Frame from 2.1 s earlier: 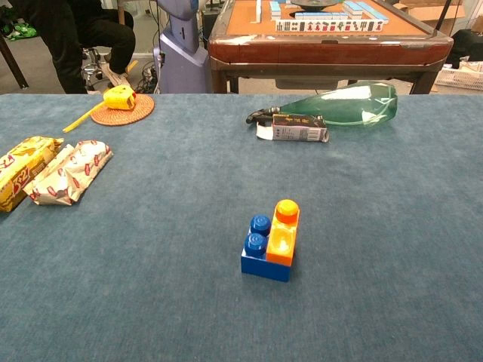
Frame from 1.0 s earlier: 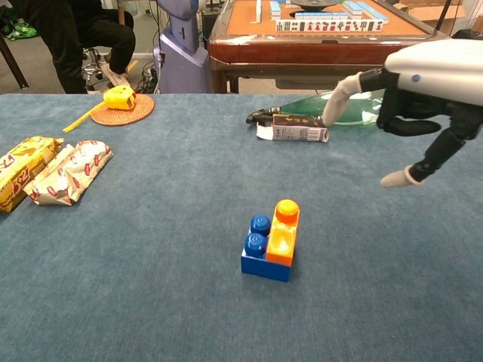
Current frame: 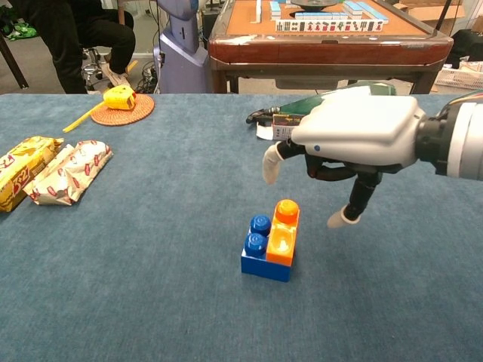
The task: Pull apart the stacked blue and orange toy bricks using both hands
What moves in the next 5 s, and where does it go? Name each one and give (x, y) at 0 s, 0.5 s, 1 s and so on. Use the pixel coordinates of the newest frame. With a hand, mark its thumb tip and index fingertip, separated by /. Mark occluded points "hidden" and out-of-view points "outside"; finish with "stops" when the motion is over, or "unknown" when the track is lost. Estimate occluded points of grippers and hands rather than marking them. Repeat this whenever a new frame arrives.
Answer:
blue toy brick: (268, 250) (268, 250) (270, 250) (272, 248) (269, 240) (256, 209) (237, 155) (230, 103) (220, 79) (202, 75) (181, 77)
orange toy brick: (283, 233) (283, 233) (287, 234) (292, 235) (288, 229) (275, 198) (256, 142) (244, 87) (230, 61) (207, 55) (185, 56)
left robot hand: outside outside outside outside outside outside outside (69, 139)/(81, 76) (122, 102)/(122, 50) (145, 88)/(134, 39) (154, 91)/(136, 41)
right robot hand: (329, 224)/(270, 182) (318, 232)/(264, 197) (311, 238)/(272, 210) (309, 241)/(283, 216) (302, 236)/(283, 209) (288, 207)/(272, 177) (269, 153)/(259, 120) (254, 99)/(253, 65) (235, 71)/(239, 38) (208, 63)/(217, 29) (183, 60)/(196, 28)

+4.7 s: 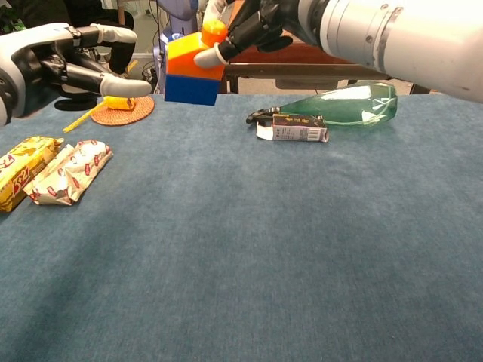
blue toy brick: (193, 75) (176, 79) (173, 84) (173, 84) (171, 86) (173, 87) (174, 99) (167, 136) (161, 182) (155, 223) (152, 231)
orange toy brick: (197, 54) (180, 57) (176, 60) (175, 58) (173, 60) (176, 59) (180, 55) (209, 76) (245, 128) (237, 137) (226, 133)
left robot hand: (149, 89)/(135, 38) (156, 92)/(139, 45) (158, 93)/(149, 60) (162, 94)/(149, 67) (163, 97)/(148, 68) (162, 98)/(150, 70) (162, 106)/(153, 78) (158, 141)/(155, 108) (153, 170)/(154, 117) (116, 168)/(120, 100) outside
right robot hand: (196, 60)/(208, 26) (177, 61)/(192, 29) (173, 63)/(189, 32) (170, 60)/(188, 29) (167, 63)/(187, 31) (171, 61)/(190, 31) (174, 57)/(194, 27) (204, 79)/(219, 47) (248, 127)/(241, 79) (293, 138)/(271, 76) (398, 133)/(375, 79)

